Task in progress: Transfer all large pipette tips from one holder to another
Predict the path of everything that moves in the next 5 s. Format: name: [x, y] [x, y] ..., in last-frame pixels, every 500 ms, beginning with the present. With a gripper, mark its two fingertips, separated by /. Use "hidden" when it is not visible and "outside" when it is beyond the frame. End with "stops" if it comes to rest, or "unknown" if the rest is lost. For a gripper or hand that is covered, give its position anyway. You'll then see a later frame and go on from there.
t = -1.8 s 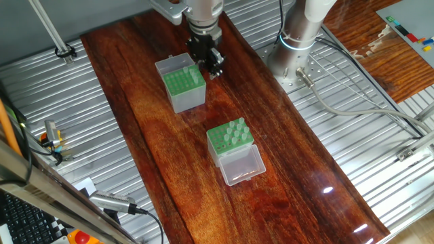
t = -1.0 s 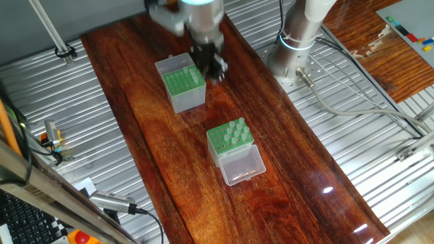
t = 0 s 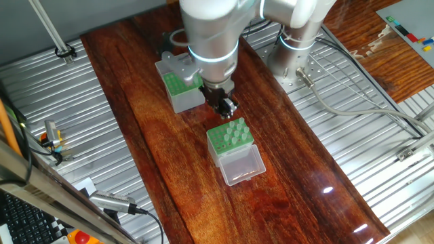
gripper: [222, 114]/[218, 110] [224, 134]/[220, 130] [223, 129]/[220, 124] [221, 137]/[218, 132] [222, 135]/[218, 130] [221, 137]/[218, 132] [222, 141]/[219, 136] [224, 140]/[221, 135] [225, 140]/[221, 136] stops

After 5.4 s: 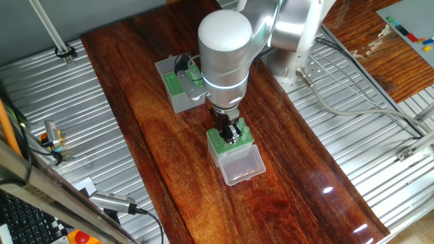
large clear pipette tip: [226, 146] [226, 146] [226, 146] [226, 146] [226, 146] [225, 147] [224, 148] [224, 144] [224, 138] [227, 134] [228, 131]
gripper: [227, 140]/[224, 135] [227, 139]/[224, 136] [227, 140]/[224, 136] [227, 140]/[224, 136] [227, 140]/[224, 136] [225, 139]/[224, 137] [225, 139]/[224, 137] [225, 136]/[223, 134] [224, 130]/[222, 127] [226, 122]/[224, 120] [229, 117]/[227, 114]

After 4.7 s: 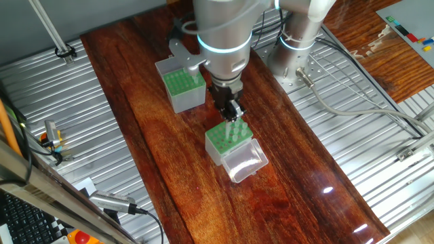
large clear pipette tip: [228, 132] [229, 130] [229, 129] [228, 129] [228, 129] [229, 128] [230, 126] [231, 123] [231, 122] [231, 121] [228, 123]
gripper: [228, 119]/[226, 117] [230, 116]/[228, 113] [229, 115]/[227, 113] [228, 116]/[226, 114] [228, 116]/[226, 114] [229, 114]/[227, 112] [231, 111]/[229, 109] [232, 110]/[230, 108] [233, 110]/[231, 108] [232, 110]/[229, 109] [230, 111]/[227, 109]

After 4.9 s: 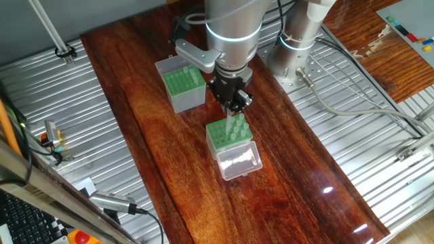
large clear pipette tip: [229, 123] [227, 123] [227, 122] [227, 121] [226, 116] [227, 112] [229, 111] [231, 110] [229, 110] [227, 96] [227, 97]
gripper: [230, 111]/[227, 109] [228, 112]/[225, 111] [228, 112]/[225, 111] [228, 112]/[225, 110] [228, 105]/[225, 103] [230, 101]/[227, 100] [232, 100]/[229, 98] [232, 99]/[229, 98] [230, 94]/[227, 93] [229, 85]/[226, 83] [228, 85]/[225, 84]

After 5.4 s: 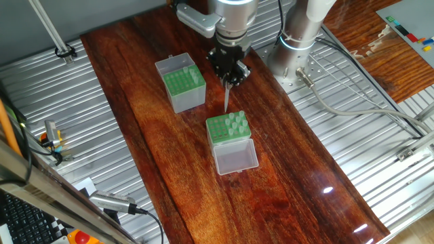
large clear pipette tip: [227, 96] [213, 87] [206, 77] [204, 75] [194, 65] stops
gripper: [228, 85]/[226, 83] [214, 75]/[211, 74] [204, 65]/[201, 63] [203, 65]/[200, 63] [190, 54]/[187, 53] stops

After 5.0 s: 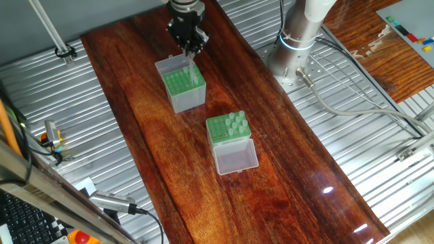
large clear pipette tip: [191, 66] [191, 69] [192, 77] [193, 89] stops
gripper: [191, 56]/[188, 55] [191, 60]/[188, 58] [195, 61]/[186, 57] [197, 64]/[186, 59] [205, 79]/[195, 71] [207, 81]/[198, 73] [215, 93]/[210, 89] [219, 97]/[215, 93] stops

